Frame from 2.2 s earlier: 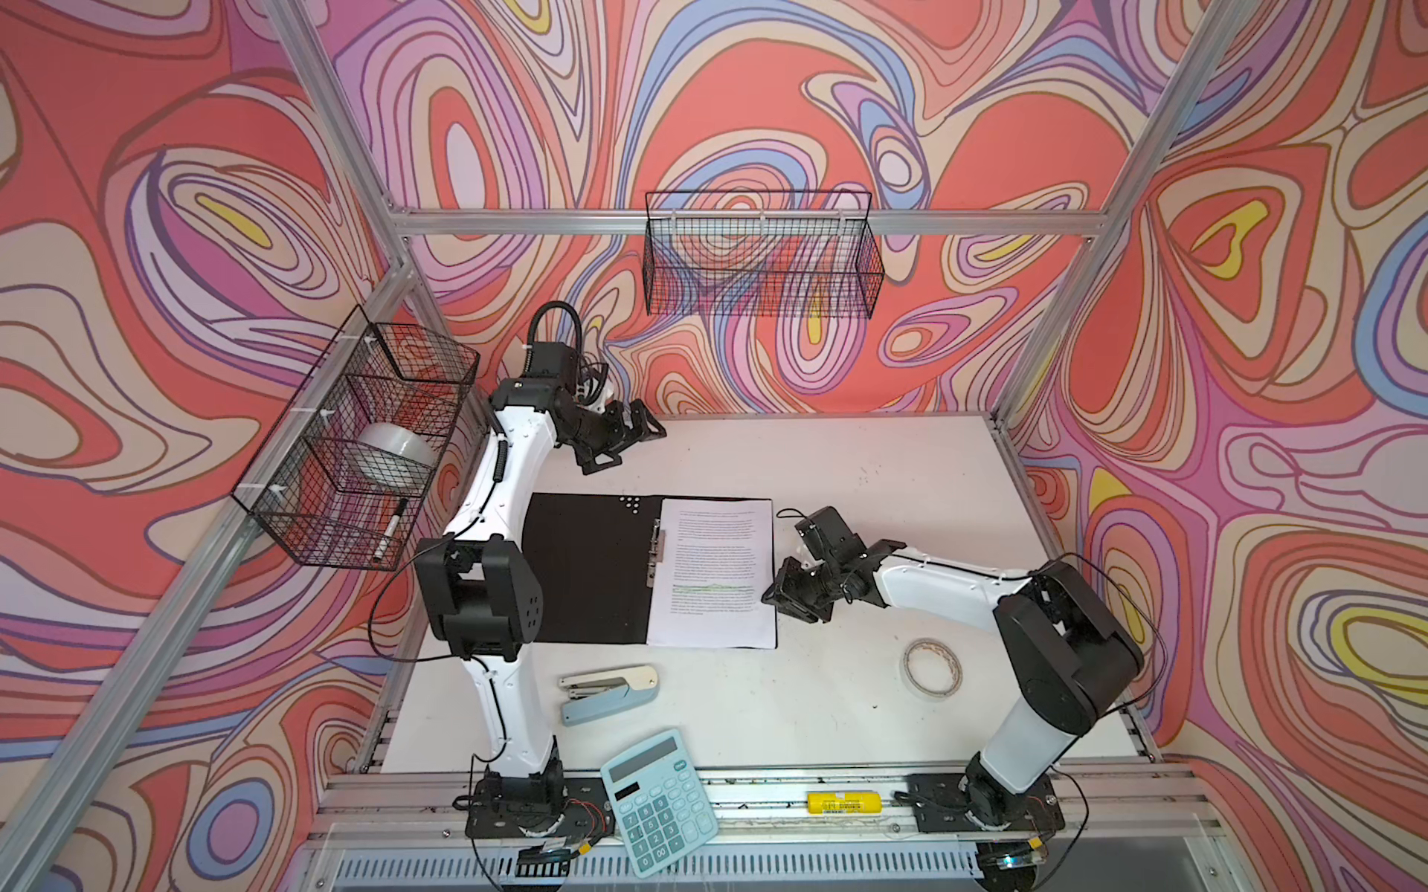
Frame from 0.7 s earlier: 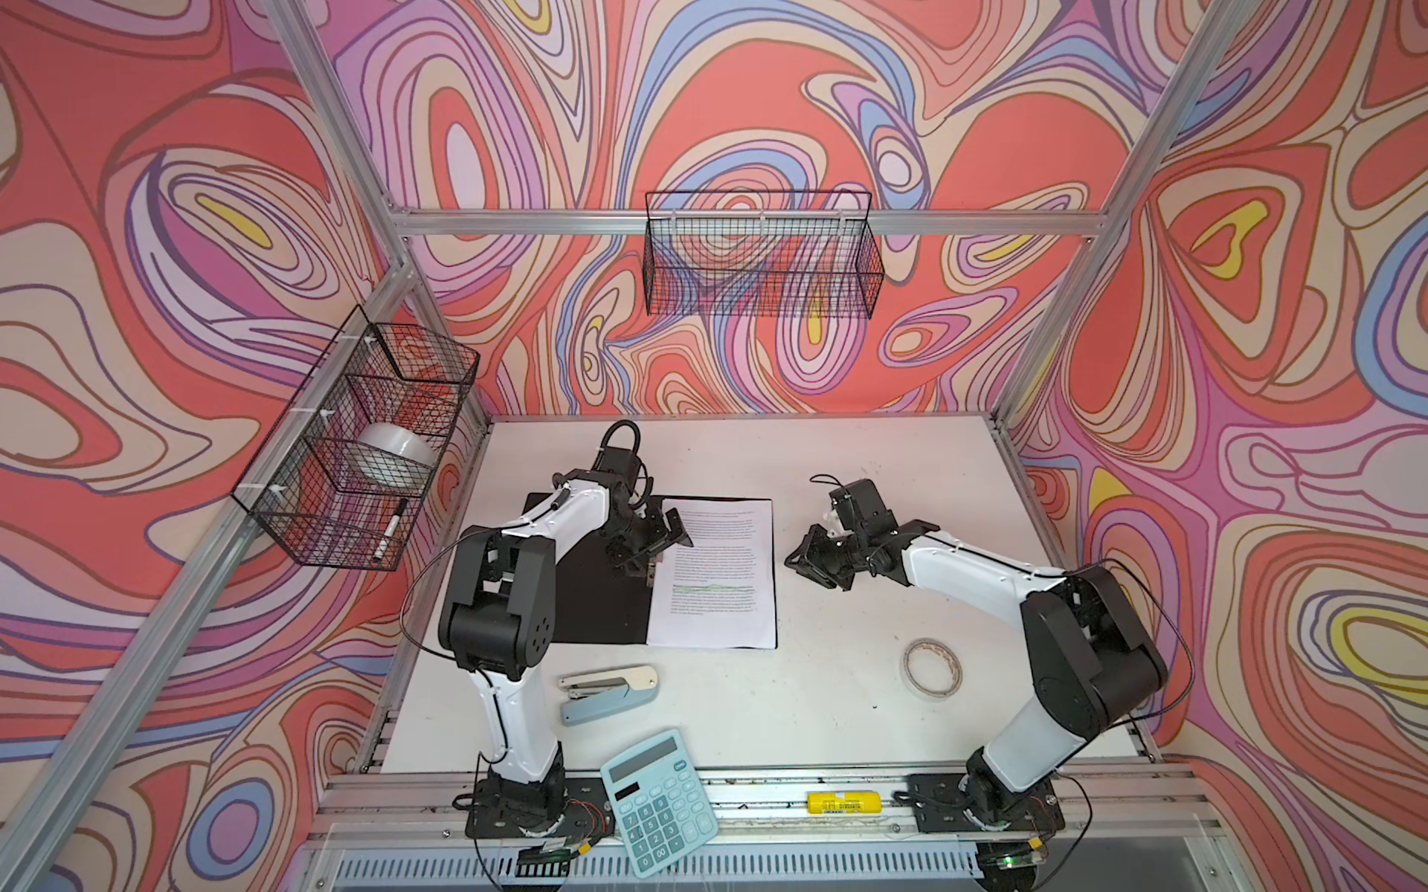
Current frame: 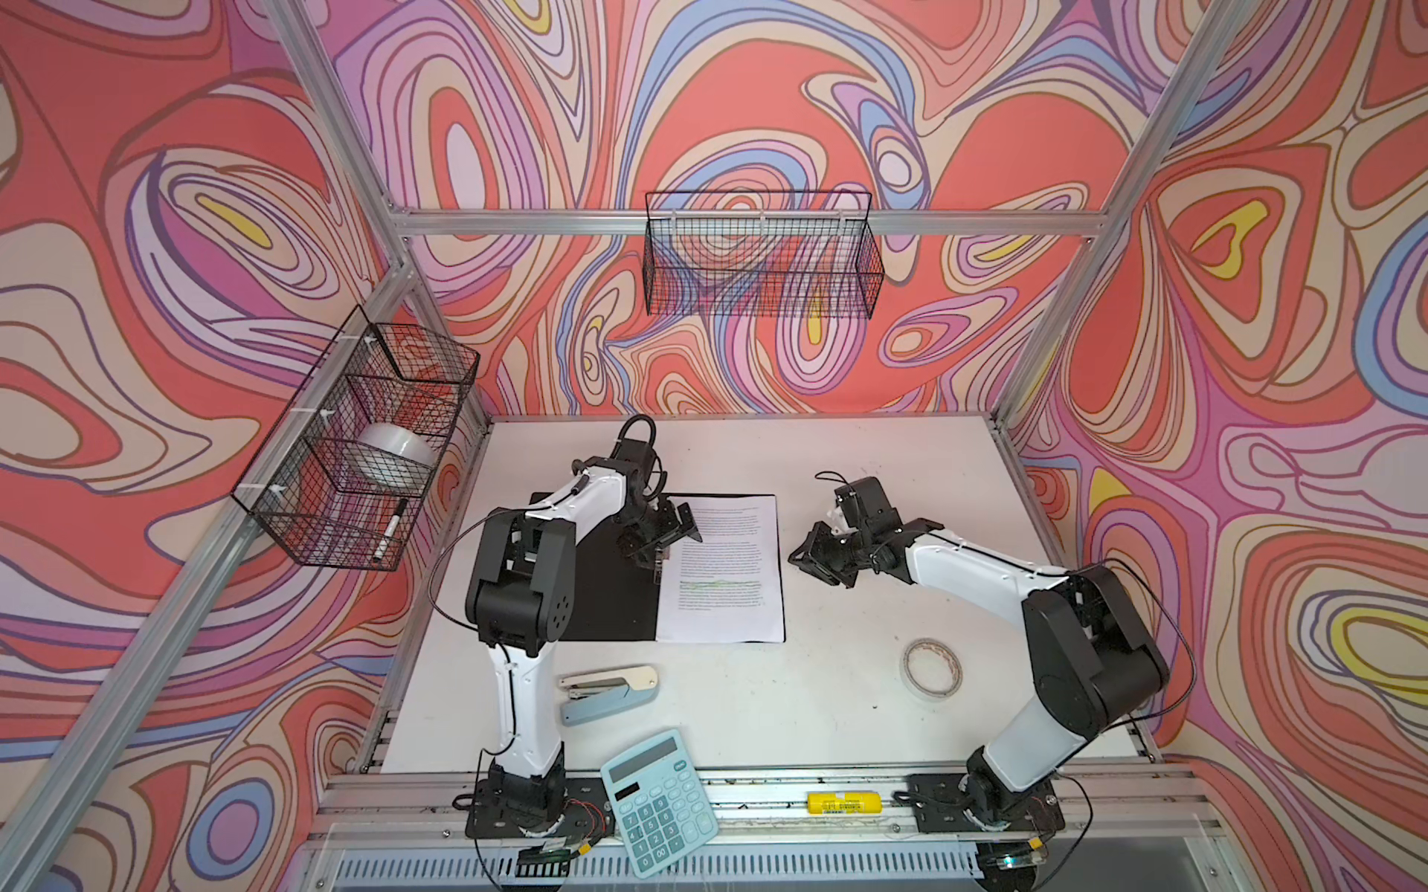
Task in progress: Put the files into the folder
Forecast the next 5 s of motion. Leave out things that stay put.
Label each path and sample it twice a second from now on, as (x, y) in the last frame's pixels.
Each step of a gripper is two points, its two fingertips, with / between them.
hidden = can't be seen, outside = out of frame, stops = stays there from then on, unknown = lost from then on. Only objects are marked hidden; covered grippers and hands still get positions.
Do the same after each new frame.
black folder: (654, 566) (672, 557) (687, 552) stops
printed white paper sheets: (721, 569) (741, 560) (757, 552) stops
robot's left gripper: (655, 566)/(700, 541) (675, 555)/(719, 532) (694, 548)/(738, 527) (680, 523)/(725, 504) (640, 500)/(684, 477) (643, 501)/(687, 478) (643, 504)/(687, 481) (644, 507)/(687, 483) (643, 492)/(687, 470) (651, 518)/(695, 498) (658, 522)/(702, 504)
robot's right gripper: (790, 557)/(800, 565) (796, 557)/(806, 565) (812, 549)/(822, 556) (787, 588)/(794, 590) (739, 622)/(745, 623) (728, 627)/(734, 627) (718, 628)/(724, 628) (717, 627)/(724, 627) (757, 543)/(769, 545) (811, 497)/(823, 504) (807, 490)/(818, 498)

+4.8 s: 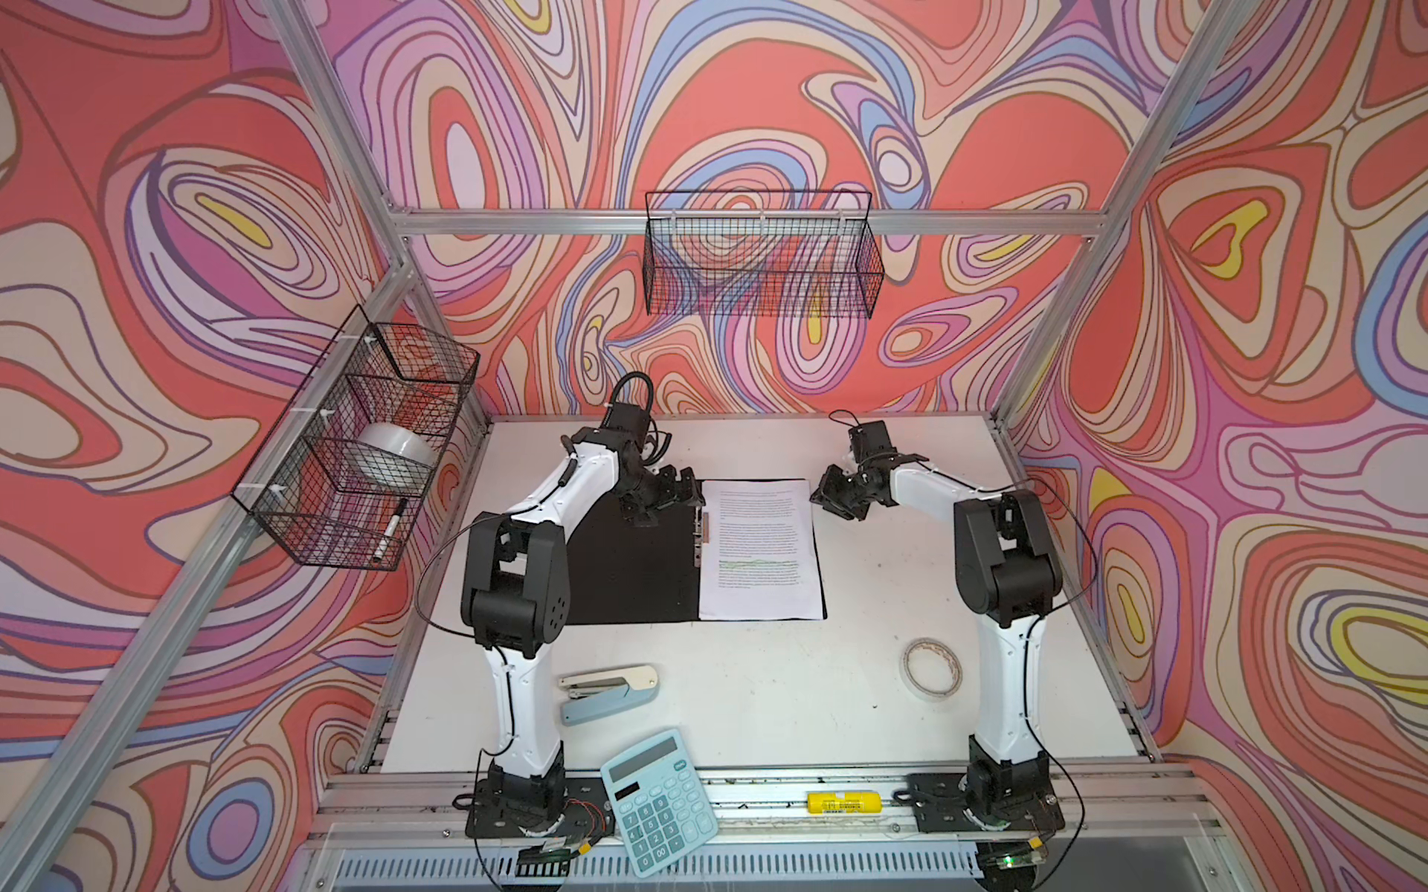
robot's left gripper: (657, 522)/(702, 504) (659, 524)/(704, 505) (662, 524)/(707, 506) (666, 503)/(711, 488) (683, 514)/(723, 498) (694, 511)/(731, 493) (702, 508)/(737, 488) (714, 510)/(748, 488) (663, 497)/(706, 489) (591, 531)/(635, 546) (562, 539)/(611, 551)
robot's right gripper: (811, 498)/(823, 505) (801, 488)/(812, 496) (797, 481)/(807, 489) (807, 474)/(819, 481) (819, 460)/(828, 466) (820, 474)/(828, 480) (818, 474)/(826, 480) (816, 467)/(824, 472) (783, 458)/(792, 460) (714, 525)/(722, 522) (717, 531)/(725, 529)

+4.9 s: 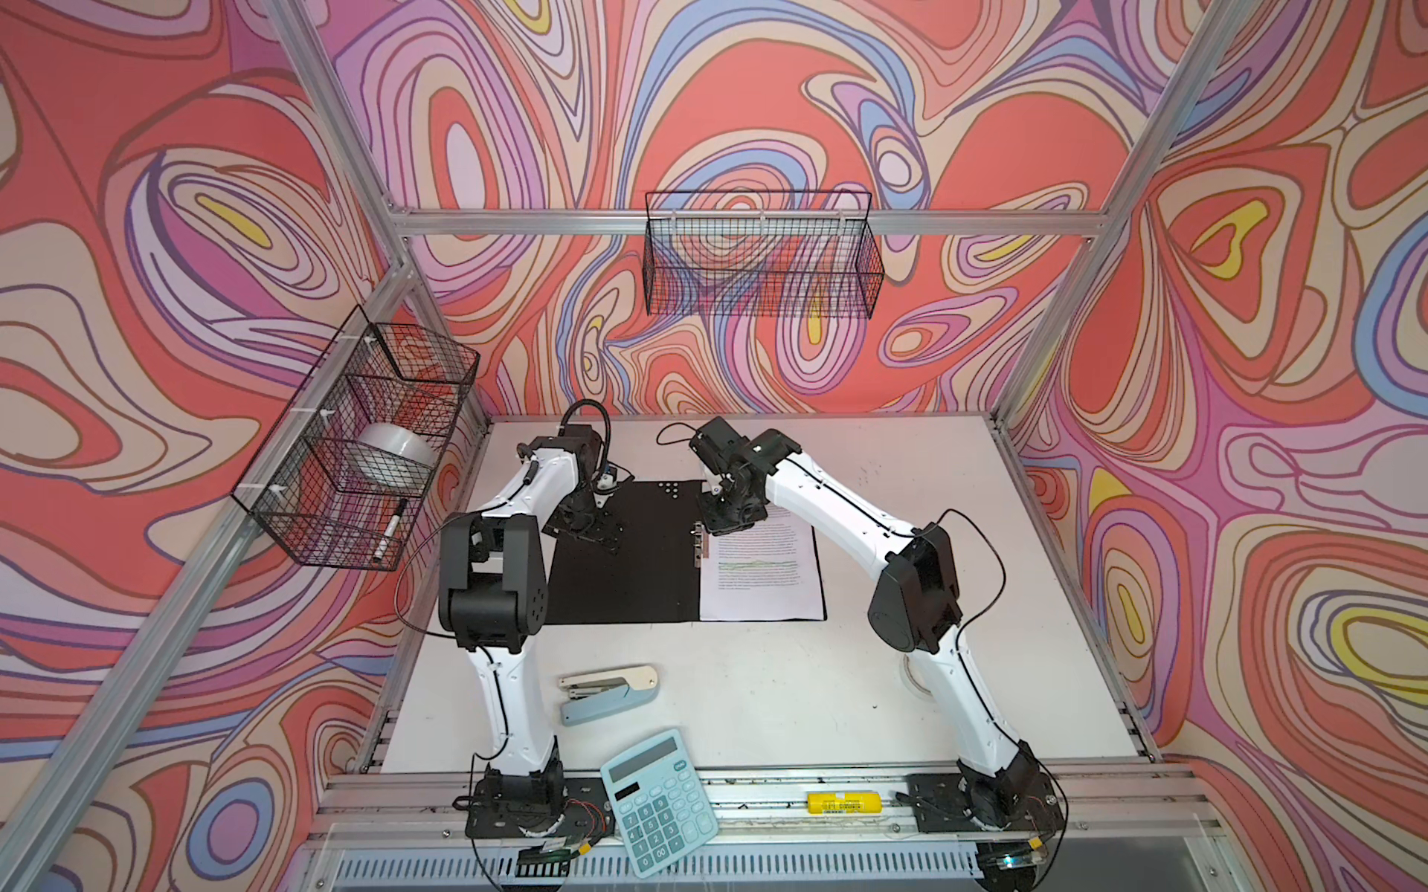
black folder: (689, 551) (689, 551) (697, 550) (704, 549) (721, 549) stops
printed white paper sheets: (761, 551) (761, 551) (768, 550) (776, 549) (792, 546) stops
robot's left gripper: (566, 539)/(614, 553) (541, 546)/(593, 544) (552, 559)/(602, 554) (560, 561)/(609, 553) (584, 561)/(632, 557) (595, 561)/(643, 560) (599, 509)/(647, 518) (634, 526)/(679, 540) (637, 534)/(680, 550) stops
robot's right gripper: (715, 529)/(723, 527) (711, 516)/(720, 514) (712, 514)/(721, 512) (715, 511)/(724, 510) (719, 513)/(728, 511) (727, 513)/(736, 511) (731, 501)/(739, 499) (736, 513)/(745, 510) (733, 515)/(741, 513) stops

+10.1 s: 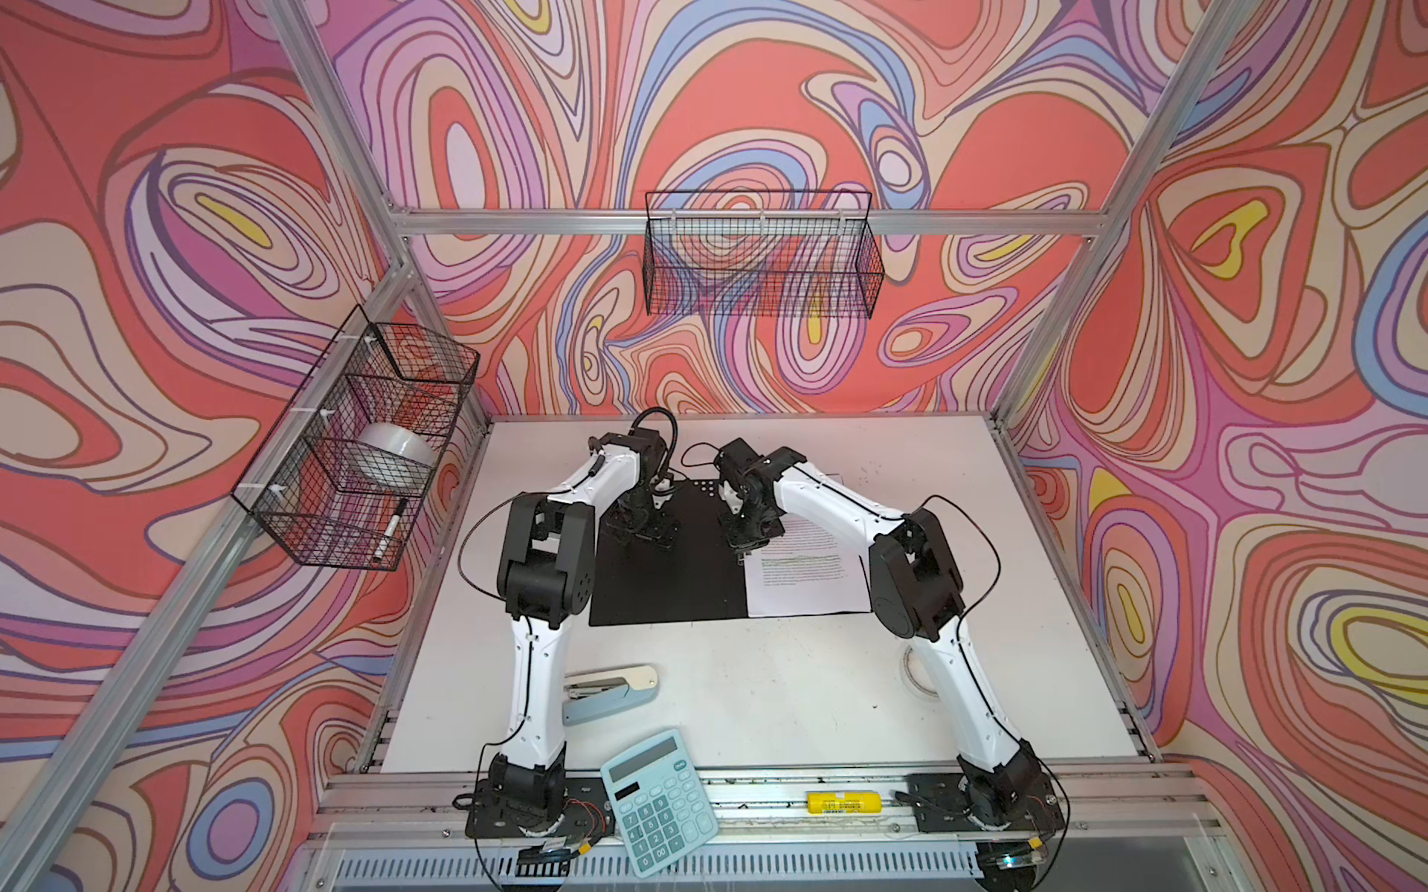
robot's left gripper: (627, 543)/(670, 555) (626, 543)/(669, 555) (624, 543)/(667, 554) (623, 543)/(666, 553) (623, 543)/(666, 553) (624, 536)/(669, 548) (594, 523)/(643, 528) (585, 549)/(634, 545) stops
robot's right gripper: (741, 551)/(742, 551) (743, 552)/(744, 552) (743, 553)/(744, 553) (743, 552)/(744, 552) (749, 551)/(751, 551) (750, 509)/(761, 506) (842, 494)/(860, 497) (878, 511)/(894, 520) (875, 512)/(890, 522) (866, 527)/(881, 537) (859, 526)/(875, 535)

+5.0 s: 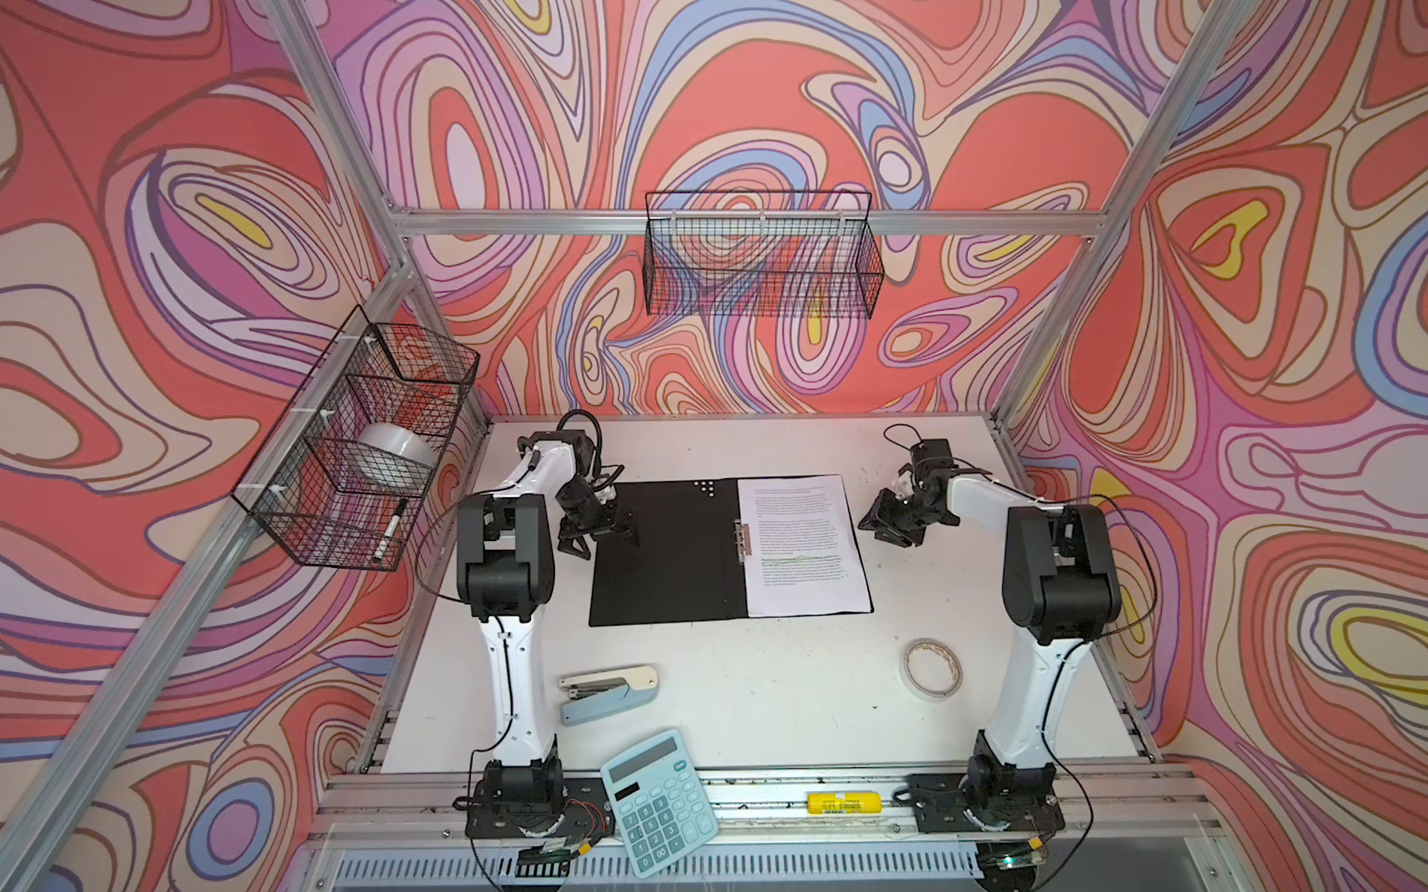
robot's left gripper: (591, 557)/(638, 548) (593, 556)/(639, 546) (592, 555)/(638, 546) (588, 555)/(634, 546) (583, 554)/(631, 546) (587, 553)/(633, 542) (589, 552)/(633, 539) (592, 549)/(634, 536) (592, 541)/(634, 528) (593, 533)/(633, 518) (596, 522)/(634, 505)
robot's right gripper: (859, 526)/(875, 535) (843, 527)/(859, 535) stops

